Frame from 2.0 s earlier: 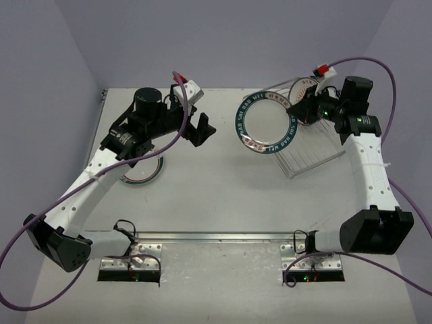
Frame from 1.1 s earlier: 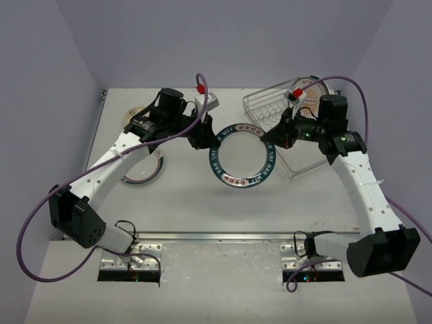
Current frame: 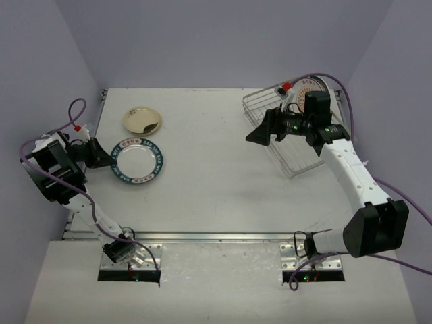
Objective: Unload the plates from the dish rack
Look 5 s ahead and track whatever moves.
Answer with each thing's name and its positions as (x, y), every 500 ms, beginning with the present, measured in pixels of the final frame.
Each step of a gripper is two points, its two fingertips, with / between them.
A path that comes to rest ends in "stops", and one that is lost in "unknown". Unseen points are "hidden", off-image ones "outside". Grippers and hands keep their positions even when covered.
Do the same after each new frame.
plate with orange sunburst pattern: (306, 101) (306, 101) (306, 101) (306, 101) (306, 101) (306, 101) (306, 101) (306, 101) (312, 93) (288, 80) (235, 151)
robot's left gripper: (119, 162)/(119, 162) (116, 162)/(117, 162) (104, 155)/(112, 154) (113, 128)/(126, 133) (116, 127)/(129, 133) (116, 127)/(129, 133) (117, 127)/(130, 133) (117, 127)/(130, 133) (115, 126)/(135, 135) (127, 120)/(145, 130) (187, 139)/(196, 152)
robot's right gripper: (247, 137)/(258, 131) (246, 138)/(258, 132) (273, 98)/(292, 94) (300, 98)/(312, 94) (308, 87)/(320, 82) (316, 86)/(328, 82) (315, 89)/(323, 86) (317, 94)/(317, 94) (325, 81)/(325, 81) (298, 80)/(298, 80) (248, 142)/(248, 142)

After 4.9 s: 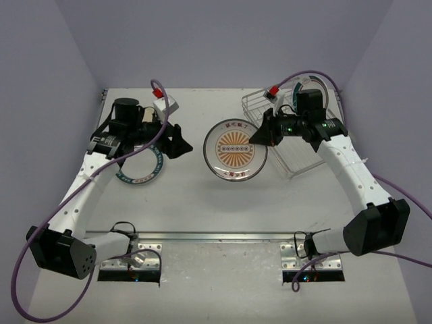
plate with orange sunburst pattern: (236, 150) (228, 158) (212, 156) (151, 145) (136, 154) (133, 160) (137, 161) stops
white plate with green and red rings: (311, 99) (311, 99) (311, 99) (311, 99) (311, 99) (311, 99) (311, 99) (311, 99) (311, 99) (313, 97) (310, 71)
robot's left gripper: (182, 134)/(192, 148) (201, 154)/(205, 160) (193, 152)/(193, 152) (126, 150)/(126, 150) (117, 161)/(117, 160) (107, 153)/(116, 153) (124, 129)/(139, 136) (151, 127)/(165, 139) (152, 128)/(166, 139) (153, 125)/(170, 137) (165, 117)/(184, 131)
robot's right gripper: (250, 140)/(250, 140) (240, 153)/(240, 153) (232, 159)/(240, 150) (233, 154)/(244, 145) (233, 153)/(246, 144) (240, 143)/(257, 136) (295, 93)/(316, 93) (314, 87)/(334, 85) (315, 96)/(327, 94) (324, 94)/(324, 94) (325, 71)/(325, 71)

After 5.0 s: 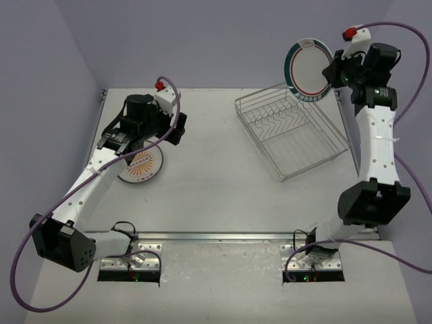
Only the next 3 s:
white plate with green and red rings: (310, 70) (228, 155) (218, 159) (178, 157) (138, 155) (134, 158) (137, 160)
robot's left gripper: (165, 117)/(184, 131) (189, 129)/(201, 143) (198, 150)/(198, 150) (148, 149)/(148, 149) (122, 157)/(122, 157) (112, 157)/(122, 154) (119, 127)/(140, 133)
robot's right gripper: (324, 71)/(325, 71) (242, 147)/(242, 147) (229, 153)/(232, 149) (235, 145)/(250, 136) (255, 144)/(272, 140) (258, 144)/(274, 141) (270, 138)/(291, 136)

